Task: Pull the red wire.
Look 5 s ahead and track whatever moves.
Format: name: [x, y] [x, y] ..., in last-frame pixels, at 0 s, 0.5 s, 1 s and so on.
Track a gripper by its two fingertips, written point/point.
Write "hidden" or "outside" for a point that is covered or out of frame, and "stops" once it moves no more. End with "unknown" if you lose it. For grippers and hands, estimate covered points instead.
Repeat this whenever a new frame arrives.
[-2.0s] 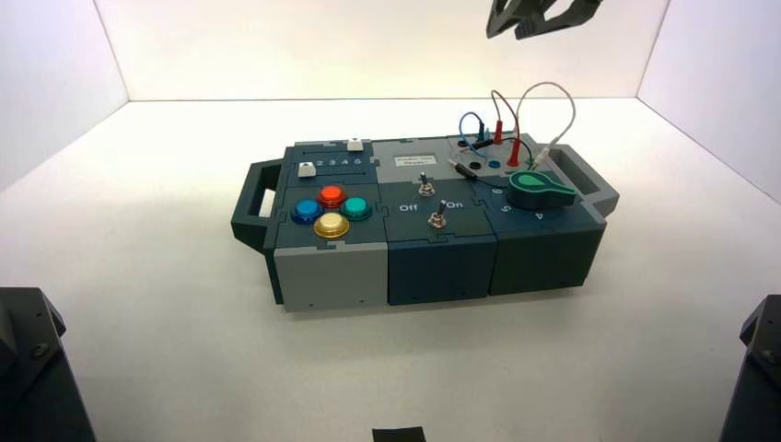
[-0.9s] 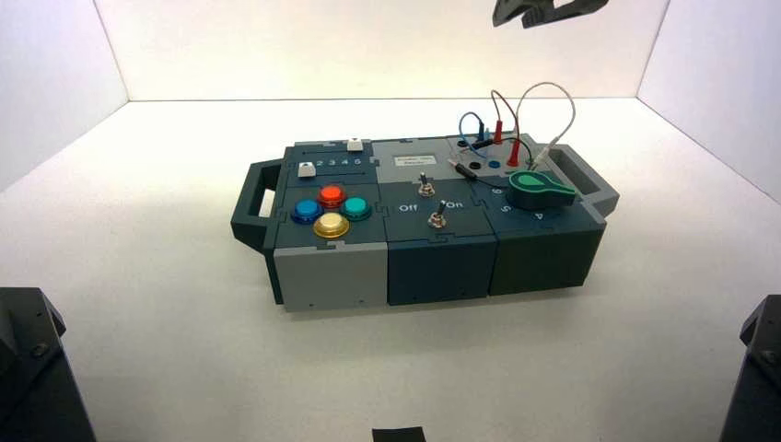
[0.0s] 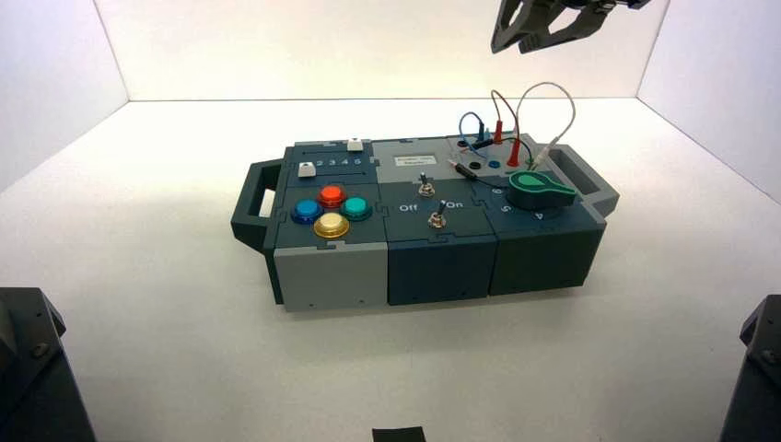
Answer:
robot's left gripper: outside outside outside outside outside [213, 5]/[213, 5] [213, 15]/[213, 15] stops
robot's right gripper: [481, 42]/[549, 47] [481, 46]/[550, 50] [483, 50]/[551, 54] [483, 51]/[551, 55] [483, 52]/[552, 56] [486, 62]/[554, 66] [486, 74]/[553, 76] [488, 88]/[548, 89] [491, 96]/[543, 97] [515, 104]/[518, 104] [513, 99]/[515, 99]

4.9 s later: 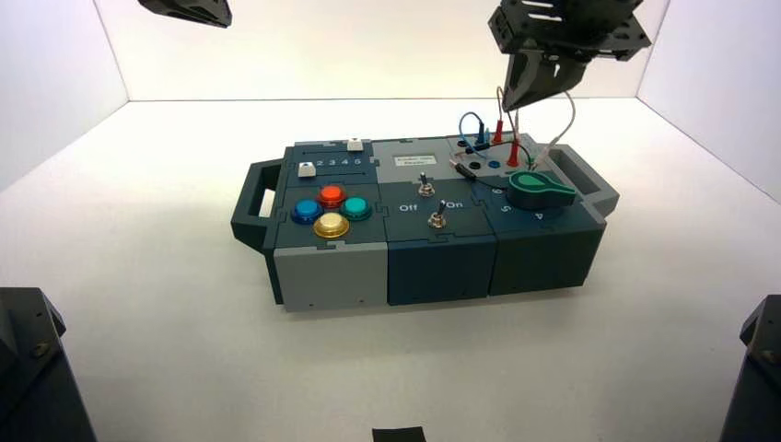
red wire with plugs: [508, 128] [507, 128] [507, 128] [506, 129] [506, 130] [506, 115] [505, 77] [498, 60] [483, 54] [472, 105] [470, 142]
robot's left gripper: [214, 18]/[214, 18] [214, 19]/[214, 19] [216, 26]/[216, 26] [217, 26]/[217, 26] [217, 25]/[217, 25] [217, 25]/[217, 25] [218, 26]/[218, 26] [218, 25]/[218, 25] [231, 29]/[232, 29] [244, 31]/[244, 31] [240, 10]/[241, 10]
robot's right gripper: [514, 102]/[516, 102] [506, 61]/[506, 61] [480, 75]/[528, 76] [481, 99]/[529, 98] [507, 122]/[510, 122] [501, 76]/[504, 76] [500, 52]/[502, 52] [490, 19]/[492, 19] [474, 24]/[476, 24] [436, 22]/[492, 20] [447, 9]/[508, 11]

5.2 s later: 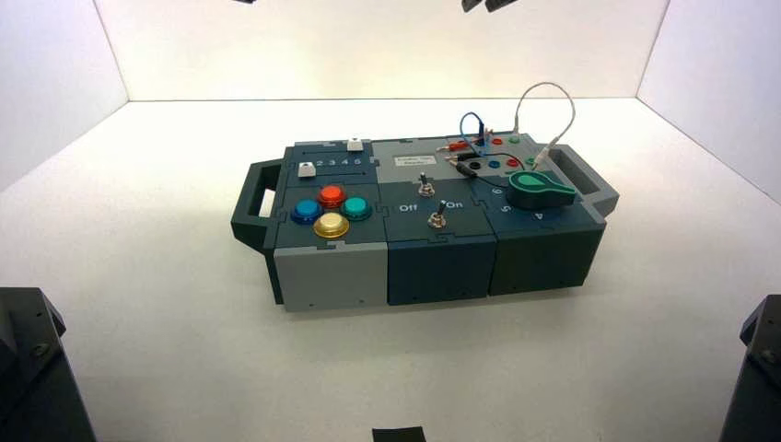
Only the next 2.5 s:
robot's right gripper: outside/[515, 4] [487, 13]/[529, 18] outside outside [562, 10]/[562, 10] [561, 10]/[561, 10]

